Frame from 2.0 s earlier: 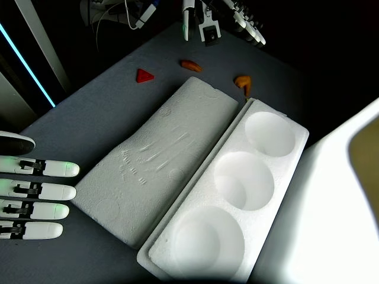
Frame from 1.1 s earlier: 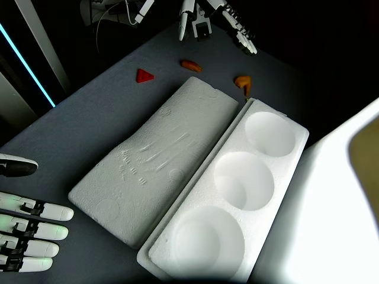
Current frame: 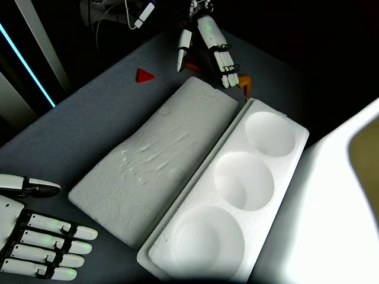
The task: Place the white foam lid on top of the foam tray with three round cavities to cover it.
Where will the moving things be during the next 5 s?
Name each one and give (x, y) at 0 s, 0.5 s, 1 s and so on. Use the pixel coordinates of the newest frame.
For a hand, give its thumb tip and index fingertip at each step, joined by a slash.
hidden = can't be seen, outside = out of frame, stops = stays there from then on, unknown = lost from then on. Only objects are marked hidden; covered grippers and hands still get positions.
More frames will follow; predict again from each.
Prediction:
white foam lid: (158, 161) (158, 161) (160, 162) (158, 160) (146, 149) (156, 143) (192, 163) (218, 178) (230, 185) (238, 190) (239, 191)
left robot hand: (60, 189)/(97, 234) (66, 194)/(102, 241) (74, 192)/(111, 240) (76, 188)/(112, 238) (56, 173)/(92, 229) (50, 168)/(91, 238) (87, 189)/(131, 276) (116, 210)/(160, 283) (131, 219)/(175, 283) (142, 226)/(187, 283) (144, 227)/(188, 283)
right robot hand: (179, 71)/(226, 88) (180, 78)/(227, 93) (178, 84)/(225, 96) (177, 84)/(223, 95) (174, 66)/(222, 75) (188, 47)/(241, 45) (214, 61)/(272, 54) (231, 79)/(290, 71) (236, 88)/(296, 80) (239, 94)/(300, 88) (235, 93)/(298, 86)

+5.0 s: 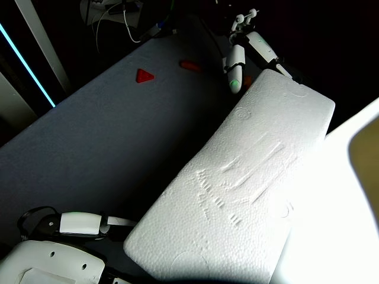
white foam lid: (239, 191) (236, 189) (233, 188) (230, 188) (227, 187) (227, 187) (229, 187) (236, 187) (241, 188) (242, 194) (242, 197)
left robot hand: (144, 227)/(188, 283) (143, 227)/(187, 283) (136, 228)/(181, 283) (130, 229)/(174, 283) (123, 229)/(167, 283) (113, 228)/(156, 283) (110, 227)/(151, 283) (114, 226)/(155, 283) (121, 225)/(164, 283) (124, 230)/(170, 283) (125, 231)/(171, 283)
right robot hand: (235, 93)/(298, 86) (231, 91)/(293, 84) (230, 91)/(290, 83) (229, 92)/(288, 83) (229, 91)/(286, 82) (229, 86)/(287, 78) (227, 84)/(288, 76) (226, 84)/(289, 74) (230, 87)/(291, 76) (232, 94)/(290, 84) (232, 95)/(289, 84)

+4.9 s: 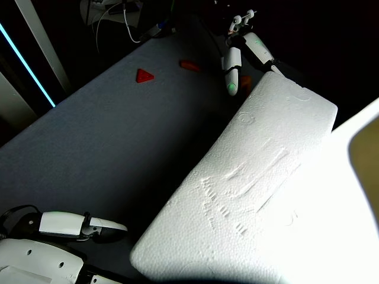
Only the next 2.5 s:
left robot hand: (127, 230)/(173, 283) (120, 235)/(166, 283) (104, 231)/(147, 283) (82, 200)/(125, 247) (68, 160)/(114, 190) (69, 144)/(119, 159)
right robot hand: (233, 95)/(290, 85) (231, 96)/(286, 84) (224, 88)/(279, 79) (205, 72)/(264, 72) (177, 57)/(236, 69) (158, 53)/(213, 72)

